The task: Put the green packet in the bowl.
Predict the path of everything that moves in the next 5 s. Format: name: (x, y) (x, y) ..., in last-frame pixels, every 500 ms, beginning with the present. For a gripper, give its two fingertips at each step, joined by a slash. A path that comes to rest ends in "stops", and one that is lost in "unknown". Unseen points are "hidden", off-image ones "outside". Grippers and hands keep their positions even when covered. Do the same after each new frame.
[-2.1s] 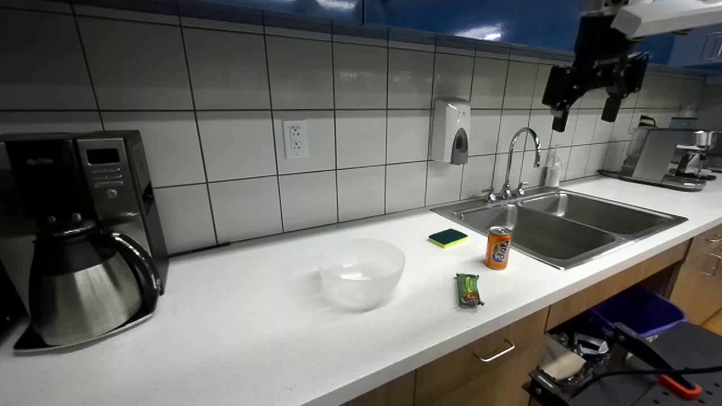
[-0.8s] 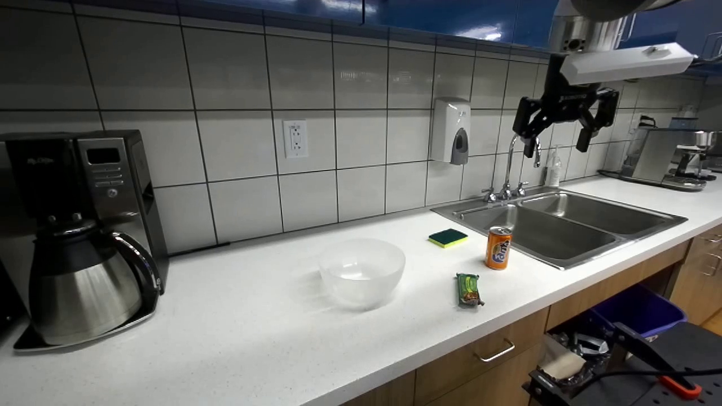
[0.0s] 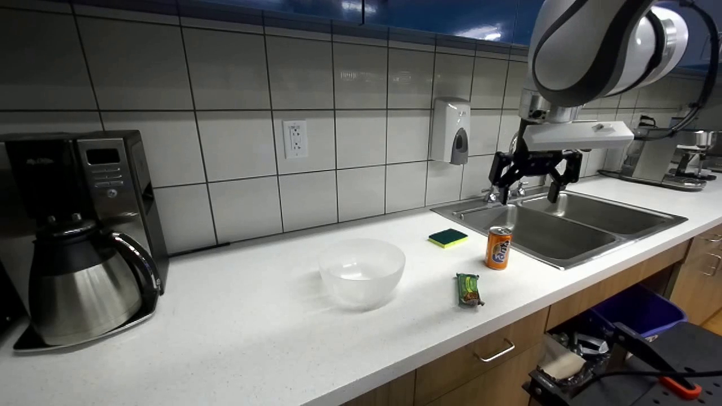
green snack packet: (468, 290) (468, 290) (468, 290) (468, 290) (468, 290) (468, 290) (468, 290) (468, 290) (468, 290) (468, 283) (468, 274)
gripper: (548, 200)/(504, 203) (522, 215)/(482, 217) (500, 228)/(460, 230) (486, 252)/(447, 252) (481, 265)/(443, 265) (478, 273)/(441, 272) (479, 276)/(442, 275) (483, 285)/(445, 284) (481, 290)/(451, 289) (472, 292)/(456, 291) (474, 280)/(458, 279)

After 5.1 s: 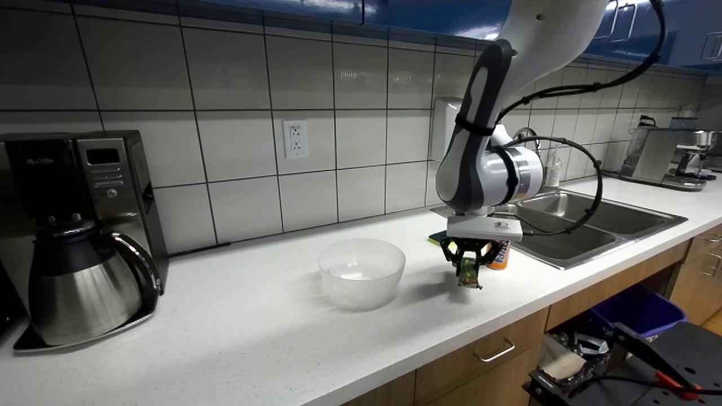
green snack packet: (468, 273) (463, 250) (447, 230) (428, 223) (407, 219) (391, 224) (380, 236) (381, 248) (372, 269) (364, 285) (364, 285)
gripper: (474, 276)/(459, 275) (469, 252)/(453, 253) (453, 231)/(438, 233) (431, 220)/(416, 223) (407, 213)/(392, 216) (387, 219)/(372, 223) (378, 233)/(364, 238) (380, 245)/(367, 251) (376, 252)/(360, 260) (381, 243)/(353, 256) (379, 234)/(351, 248)

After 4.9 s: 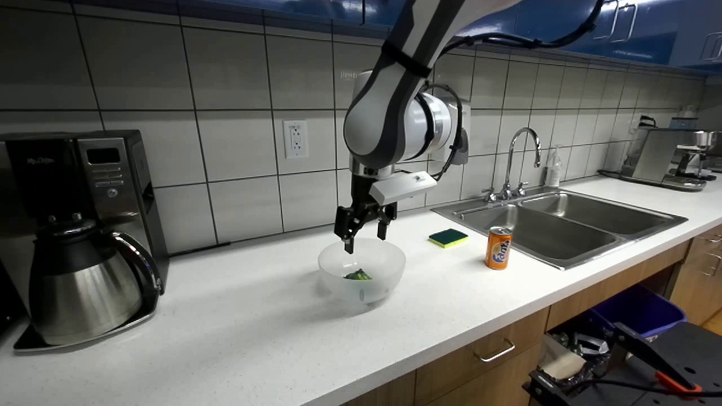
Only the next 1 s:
gripper: (379, 238)/(350, 251) (388, 224)/(360, 238) (407, 215)/(380, 230)

